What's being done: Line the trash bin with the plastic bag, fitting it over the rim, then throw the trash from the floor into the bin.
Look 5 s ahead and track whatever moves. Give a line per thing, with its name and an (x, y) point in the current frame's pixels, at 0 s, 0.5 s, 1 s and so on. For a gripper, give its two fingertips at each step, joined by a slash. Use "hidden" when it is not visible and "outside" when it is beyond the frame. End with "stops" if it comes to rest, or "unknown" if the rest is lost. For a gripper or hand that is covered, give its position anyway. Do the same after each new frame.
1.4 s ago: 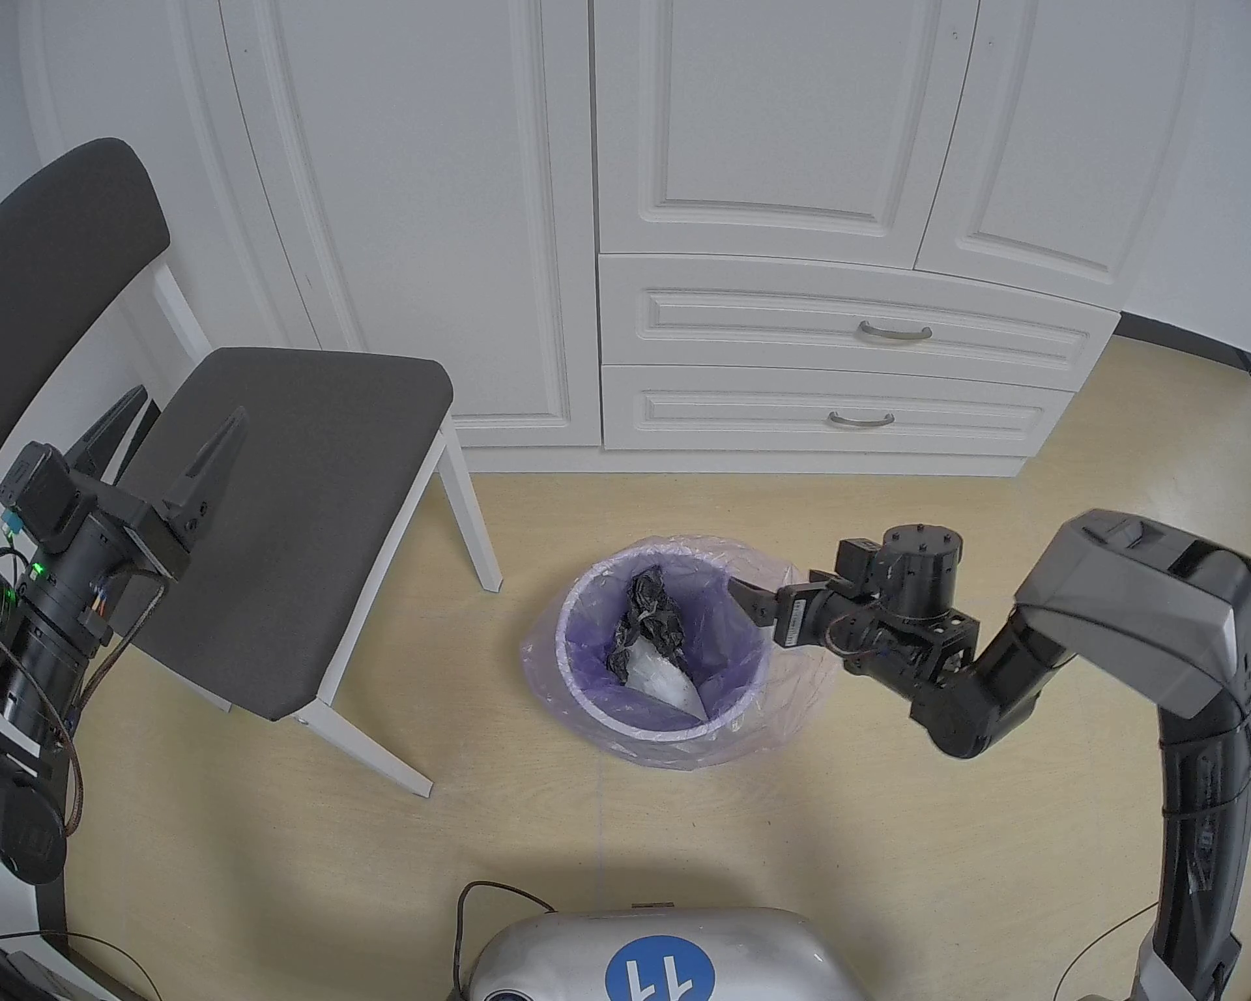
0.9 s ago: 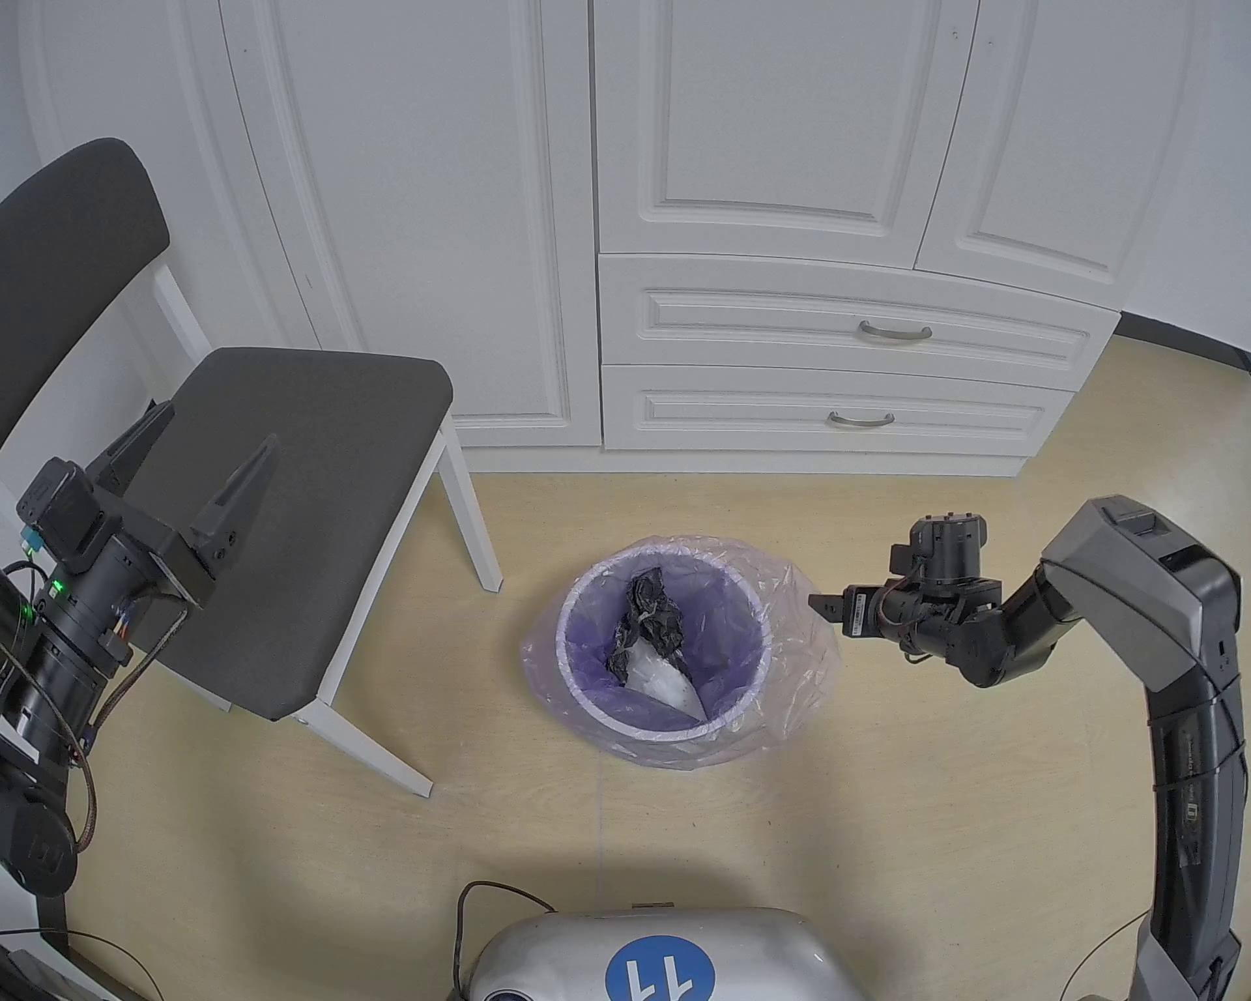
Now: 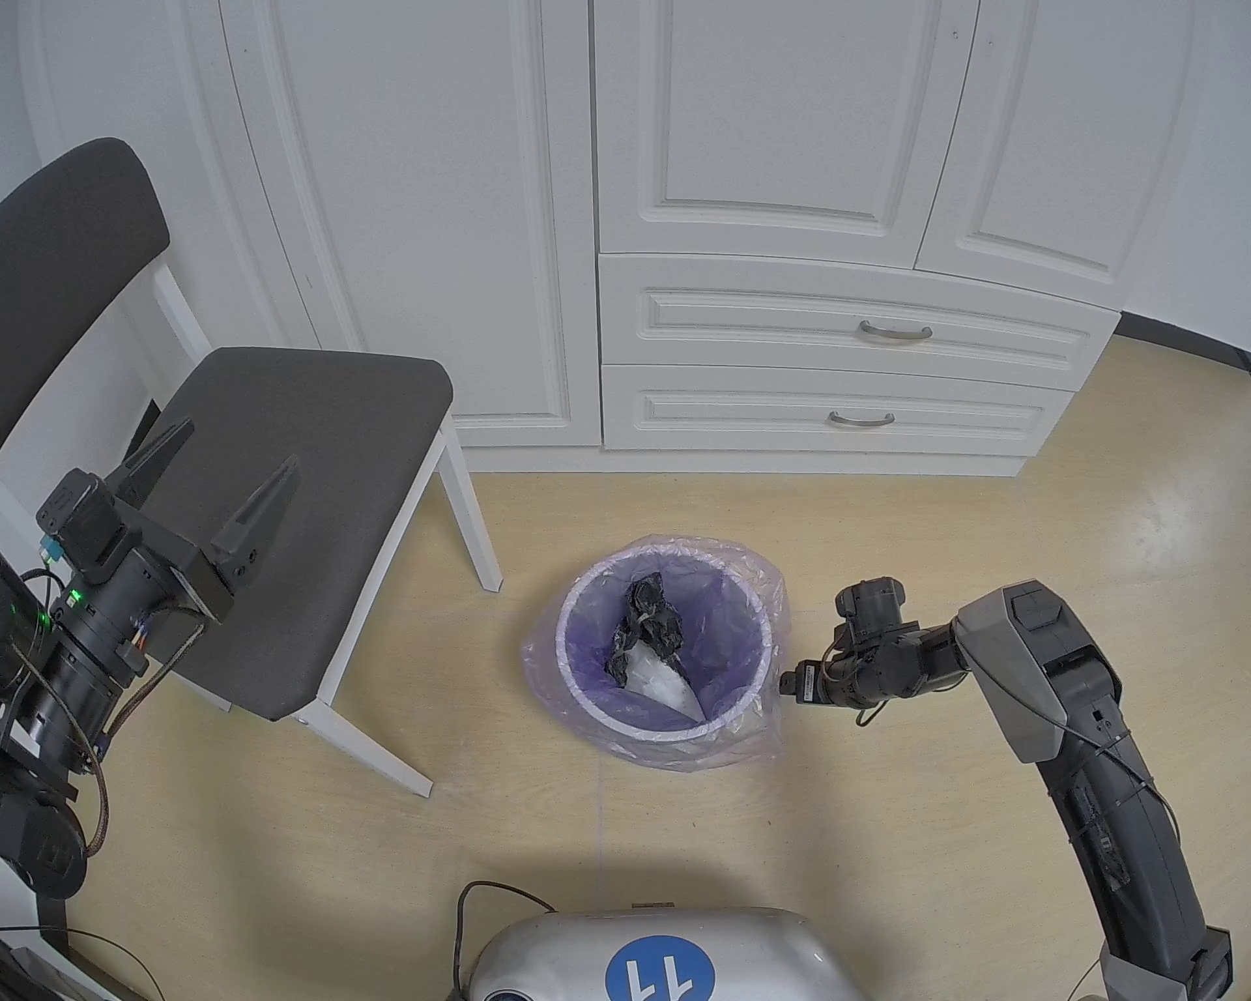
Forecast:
robot's left gripper: (189, 427)/(290, 464) (197, 429)/(300, 469) (230, 435)/(338, 489) (242, 445)/(349, 499) (244, 449)/(351, 504) (250, 461)/(357, 516) (258, 477)/(364, 533) (267, 491)/(371, 545) (206, 419)/(305, 443) (76, 290)/(163, 268) outside/(43, 253)
robot's right gripper: (775, 689)/(837, 694) (839, 658)/(899, 663) (864, 530)/(924, 553) (815, 555)/(875, 576) (798, 590)/(858, 609) (768, 632)/(828, 646) (773, 659)/(834, 670) (837, 616)/(898, 631) (961, 416)/(1030, 440) (1114, 218)/(1176, 269) outside

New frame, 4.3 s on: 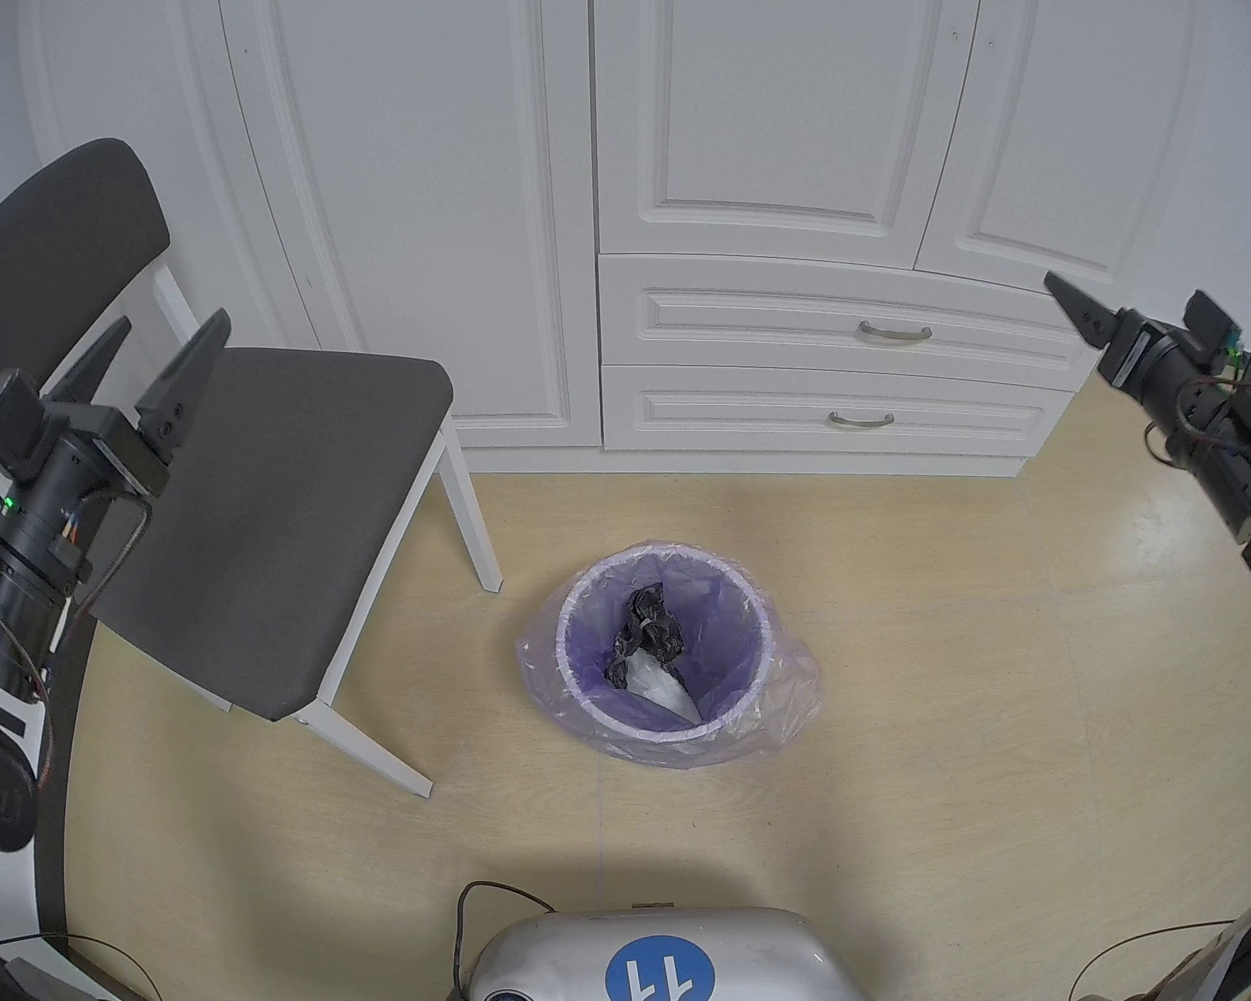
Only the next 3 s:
robot's left gripper: (124, 324)/(216, 316) (6, 279)/(84, 241) outside outside outside (30, 821)/(117, 863) (48, 840)/(136, 880)
robot's right gripper: (1053, 277)/(1120, 317) (1223, 185)/outside outside outside outside outside (1236, 783)/outside

